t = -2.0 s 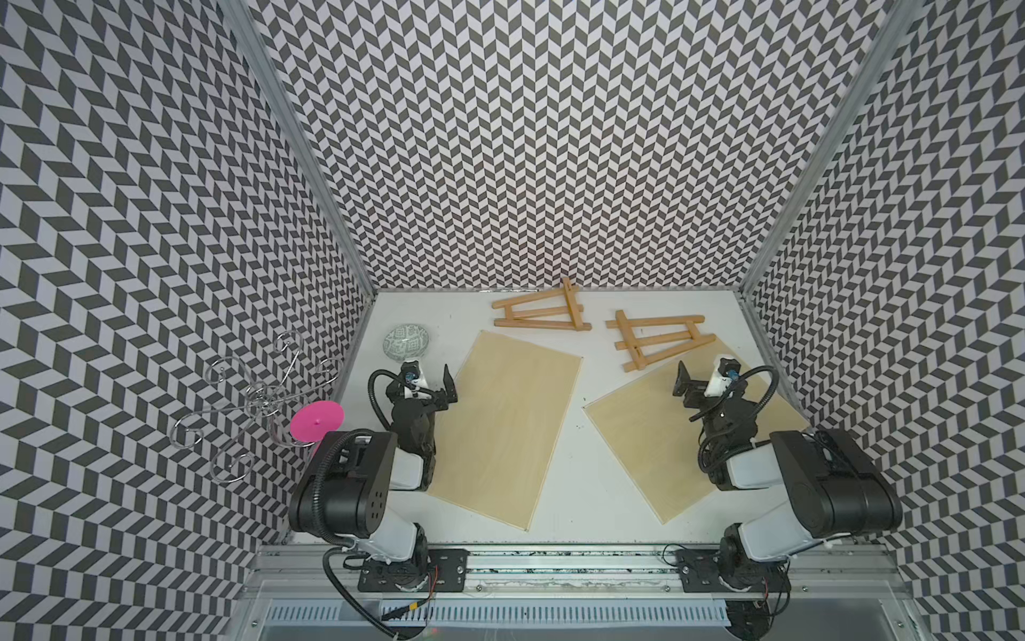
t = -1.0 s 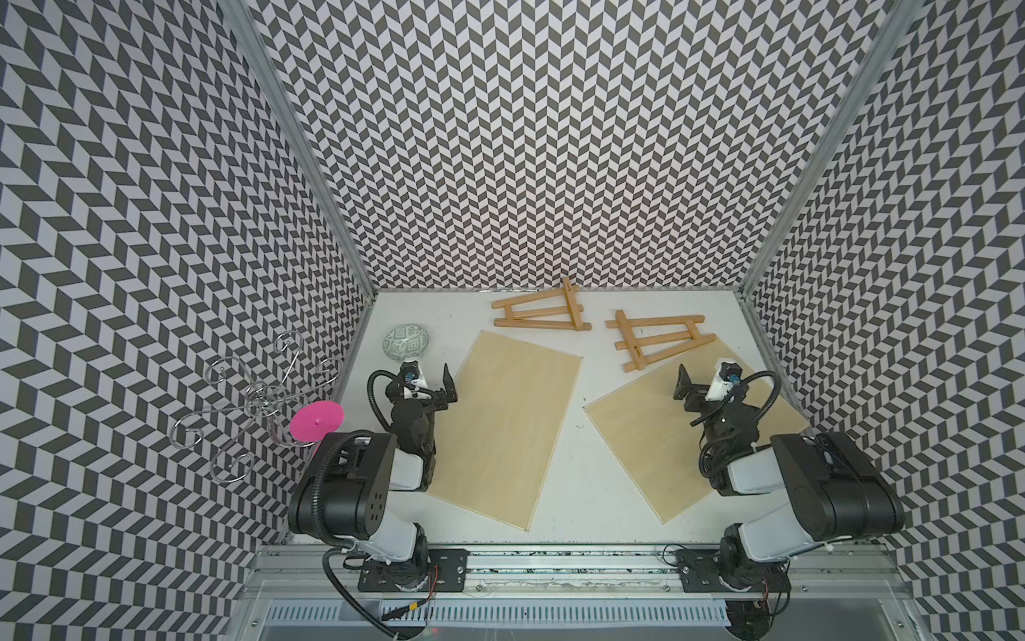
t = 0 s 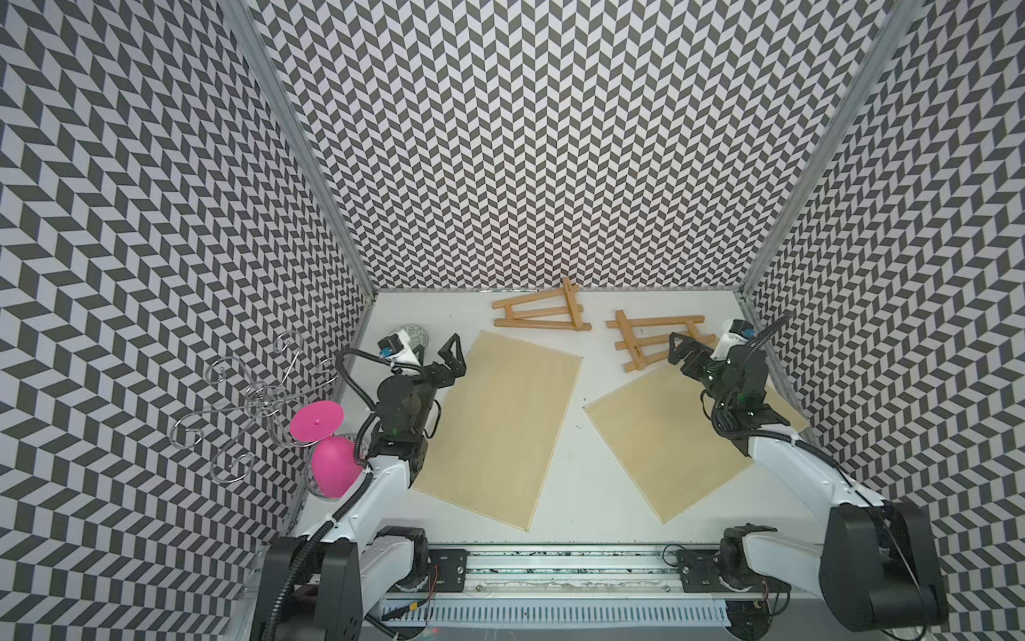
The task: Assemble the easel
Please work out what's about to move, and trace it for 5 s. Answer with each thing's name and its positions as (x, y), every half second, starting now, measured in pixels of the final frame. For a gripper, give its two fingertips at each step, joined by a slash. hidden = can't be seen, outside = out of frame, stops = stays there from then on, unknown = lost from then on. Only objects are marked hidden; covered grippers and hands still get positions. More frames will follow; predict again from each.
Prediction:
small wooden easel: (655, 340) (655, 340) (655, 340) (654, 338) (651, 336) (645, 335) (641, 332) (647, 320) (639, 325) (627, 336) (621, 341)
left gripper: (420, 337)/(456, 333) (515, 348)/(537, 356) (562, 353)/(577, 364) (573, 354)/(587, 366) (578, 353)/(591, 366) (580, 351)/(593, 362) (581, 343)/(594, 354) (586, 332)/(598, 342) (604, 311)/(616, 318) (610, 324)/(625, 334) (606, 324)/(617, 330)
right gripper: (671, 333)/(705, 333) (656, 342)/(677, 331) (650, 346)/(664, 331) (650, 345)/(662, 333) (653, 343)/(662, 333) (656, 339)/(664, 331) (657, 336)/(665, 328) (663, 329)/(671, 321) (654, 338)/(664, 333) (643, 354)/(654, 351) (637, 362)/(650, 359)

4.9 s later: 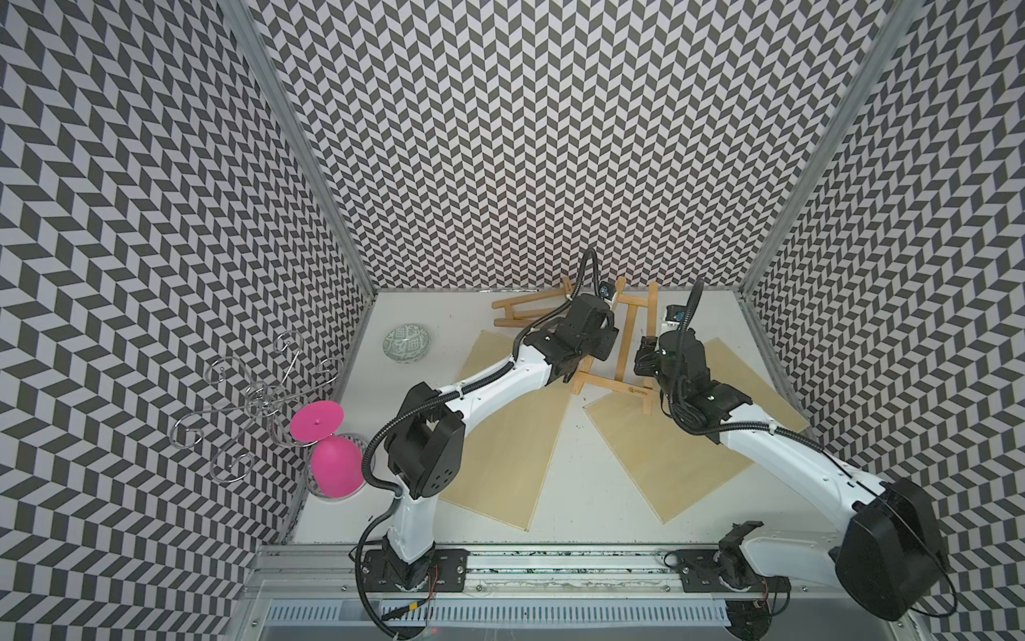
small wooden easel: (621, 341) (620, 341) (596, 343) (578, 345) (580, 349) (582, 354) (585, 358) (589, 360) (591, 361) (594, 359) (620, 345)
left gripper: (607, 324)/(618, 330) (604, 325)/(613, 332) (580, 324)/(589, 330) (561, 320)/(572, 325) (565, 322)/(576, 328) (569, 324)/(580, 331) (573, 327)/(584, 334) (580, 329)/(589, 336) (584, 330)/(594, 337) (587, 329)/(597, 335) (581, 313)/(599, 325)
right gripper: (637, 362)/(650, 359) (636, 364)/(650, 359) (636, 322)/(665, 324) (623, 346)/(653, 343) (624, 346)/(654, 344) (625, 345)/(655, 345) (644, 336)/(673, 337) (638, 329)/(665, 323) (624, 327)/(645, 320) (627, 323)/(640, 319) (650, 314)/(659, 311)

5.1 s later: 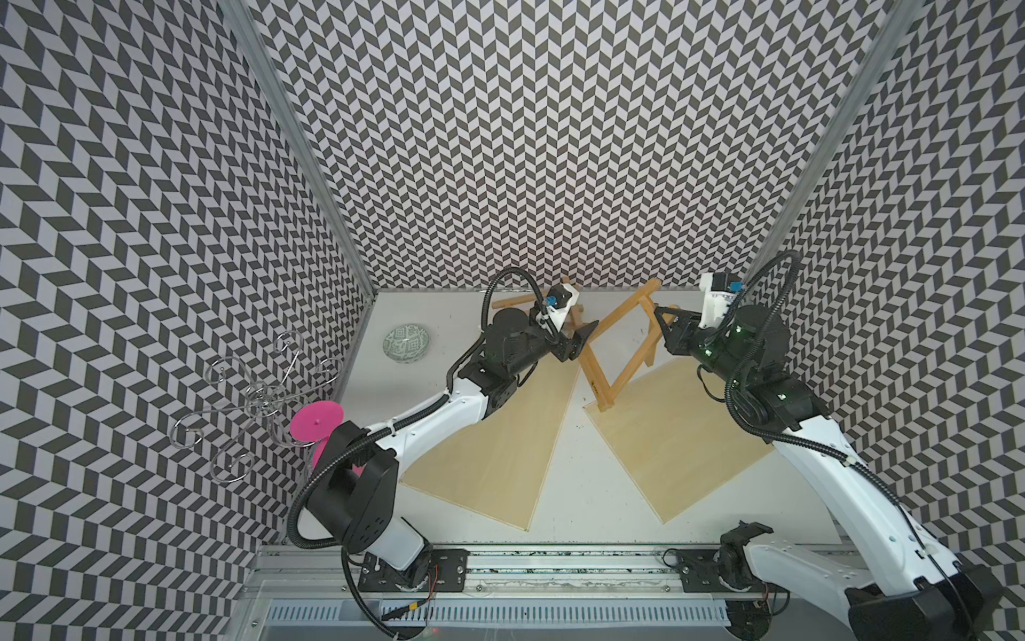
small wooden easel: (626, 341) (644, 326) (649, 309) (643, 304) stops
left gripper: (580, 309)/(599, 322) (579, 319)/(598, 331) (581, 324)/(599, 335) (583, 328)/(600, 339) (583, 329)/(601, 340) (583, 329)/(601, 340) (589, 330)/(605, 341) (609, 345)/(622, 358) (618, 381)/(626, 393) (614, 395)/(619, 408) (604, 381)/(607, 395)
right gripper: (655, 312)/(665, 309) (663, 302)/(673, 297) (665, 287)/(675, 282) (658, 284)/(668, 278) (654, 285)/(668, 274) (651, 286)/(668, 272) (666, 299)/(683, 284) (681, 354)/(700, 342) (683, 408)/(702, 392) (684, 432)/(703, 414) (683, 436)/(702, 417)

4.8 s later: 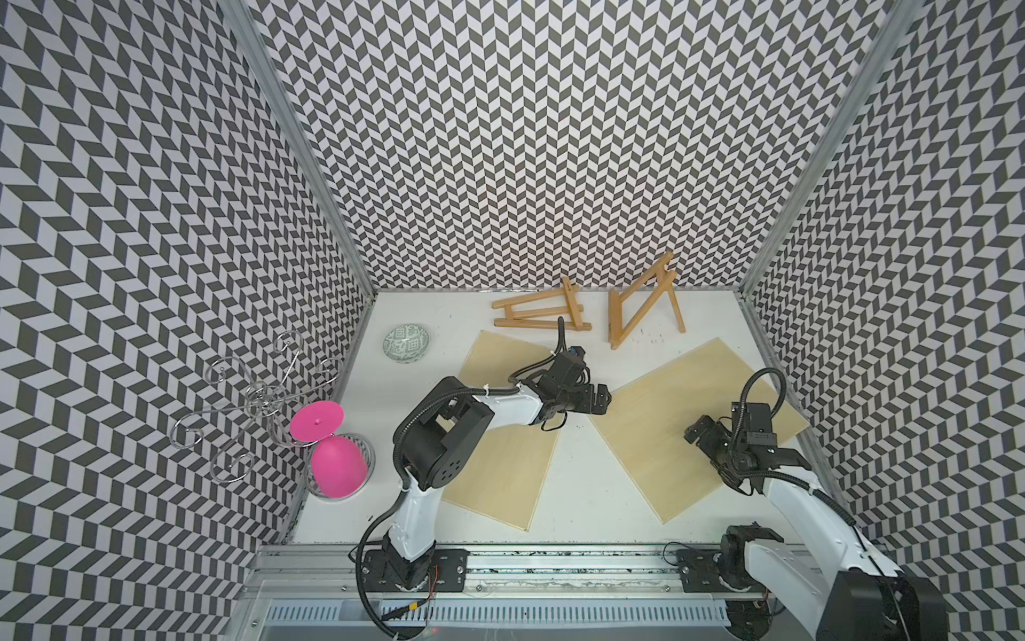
light plywood board: (692, 425) (692, 425) (692, 425) (692, 425) (691, 422) (684, 409) stops
left gripper: (607, 386)/(610, 399) (600, 372)/(602, 390) (599, 364)/(601, 383) (605, 373)/(608, 390) (608, 378)/(613, 392) (596, 367)/(602, 380) (591, 365)/(597, 378) (594, 388)/(600, 401) (601, 395)/(609, 408) stops
right gripper: (684, 436)/(703, 417) (682, 436)/(701, 418) (668, 434)/(688, 416) (673, 440)/(694, 422) (677, 448)/(698, 429) (657, 442)/(677, 425) (655, 428)/(676, 412) (695, 376)/(714, 358) (714, 344)/(733, 327) (721, 337)/(740, 322) (726, 348)/(746, 333)

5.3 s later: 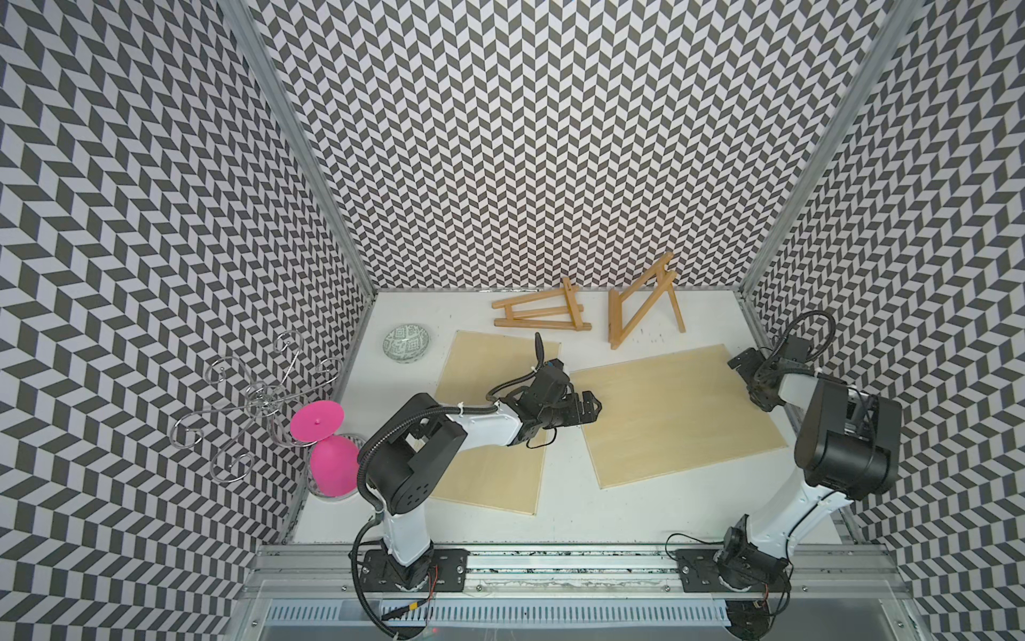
light plywood board: (674, 413) (674, 415) (669, 417) (665, 417) (664, 417) (660, 419) (654, 421) (652, 423) (669, 430) (684, 436) (684, 436)
left gripper: (596, 394)/(602, 409) (597, 391)/(604, 405) (599, 379)/(604, 394) (596, 369)/(602, 385) (593, 372)/(599, 387) (586, 378)/(595, 392) (578, 380)/(587, 393) (574, 381)/(585, 394) (592, 383)/(605, 396) (608, 388)/(621, 401) (606, 396)/(617, 408)
right gripper: (729, 362)/(749, 348) (735, 375)/(758, 362) (731, 390)/(754, 376) (727, 404)/(749, 389) (724, 405)/(745, 388) (717, 408)/(736, 388) (708, 411)/(725, 390) (704, 413)/(721, 391) (681, 407)/(701, 390) (683, 396)/(707, 383) (723, 385)/(747, 372)

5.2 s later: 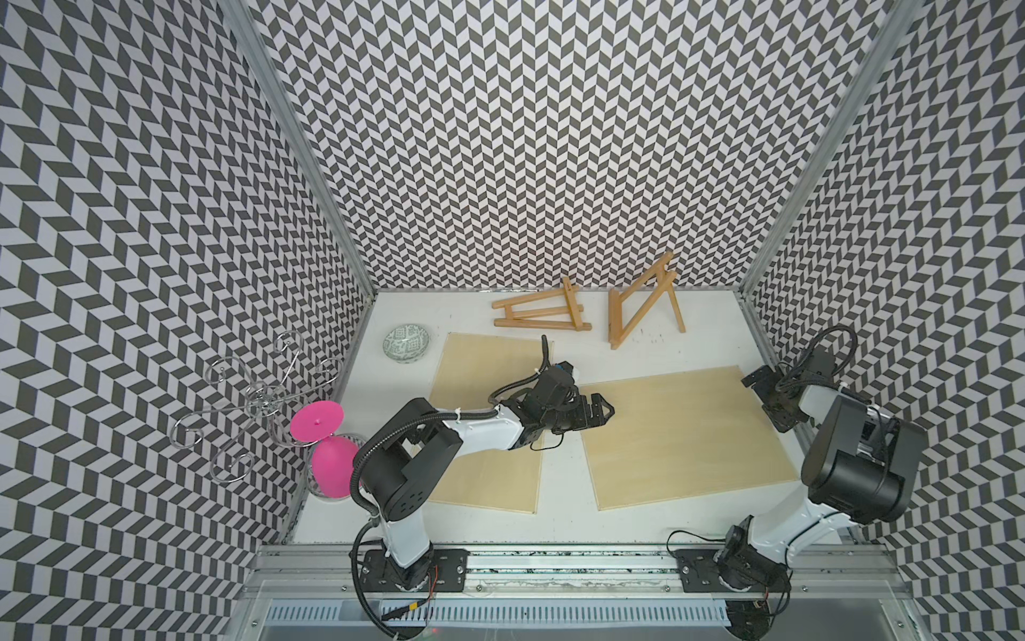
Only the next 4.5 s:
light plywood board: (684, 436) (681, 436) (669, 434) (660, 433) (644, 431) (618, 428) stops
light plywood board: (484, 421) (484, 421) (484, 421) (484, 421) (478, 420) (459, 417) stops
left gripper: (605, 399)/(615, 412) (602, 402)/(612, 417) (593, 382)/(602, 395) (584, 375)/(593, 388) (587, 379)/(598, 391) (599, 376)/(612, 389) (590, 376)/(600, 389) (589, 359)/(594, 372) stops
right gripper: (741, 380)/(766, 367) (740, 386)/(764, 373) (732, 398)/(754, 384) (721, 405)/(740, 389) (704, 406)/(723, 389) (682, 404)/(705, 391) (683, 413)/(707, 397) (677, 430)/(702, 411) (676, 446)/(701, 424) (674, 457)/(697, 434)

